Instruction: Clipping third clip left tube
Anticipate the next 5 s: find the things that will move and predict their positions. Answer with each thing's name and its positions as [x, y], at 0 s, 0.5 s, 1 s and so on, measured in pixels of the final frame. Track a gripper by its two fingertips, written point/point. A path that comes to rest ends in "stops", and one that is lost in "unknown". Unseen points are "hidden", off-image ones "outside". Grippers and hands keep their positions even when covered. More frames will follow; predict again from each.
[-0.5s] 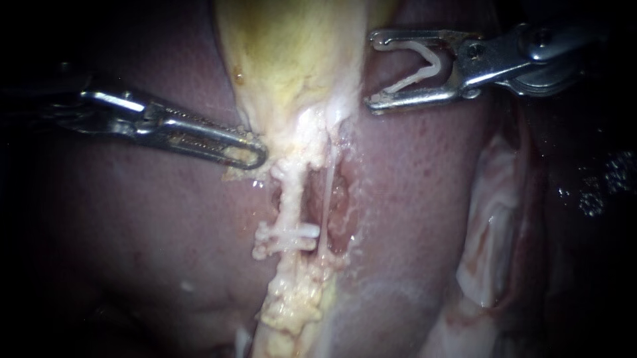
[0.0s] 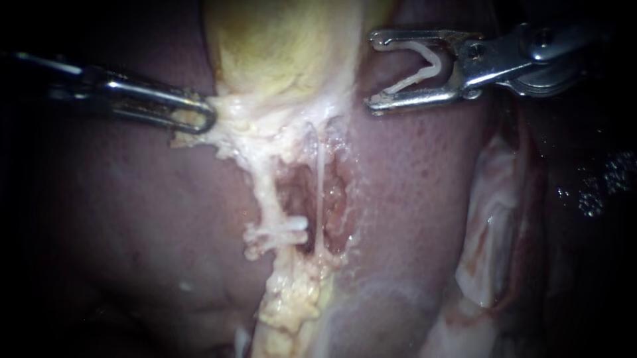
white plastic clip: [411, 69] [394, 109] [376, 149] [346, 187] [332, 197] [324, 201] [313, 203] [280, 204] [252, 200] [244, 202] [241, 201]
pale clipped duct: [270, 204] [262, 201] [254, 199] stops
left gripper: [215, 116]/[212, 121] [205, 109]/[202, 115] [196, 102]/[193, 108] [195, 102]/[192, 108] [197, 105]/[194, 111] [198, 108]/[195, 114] stops
right gripper: [370, 39]/[368, 104] [352, 79]/[349, 145] [335, 118]/[330, 186] [307, 159]/[302, 224] [297, 171]/[292, 230] [292, 176]/[289, 230] [280, 180]/[280, 232] [246, 182]/[246, 233] [216, 178]/[217, 230] [207, 183]/[204, 234] [204, 186]/[199, 224]

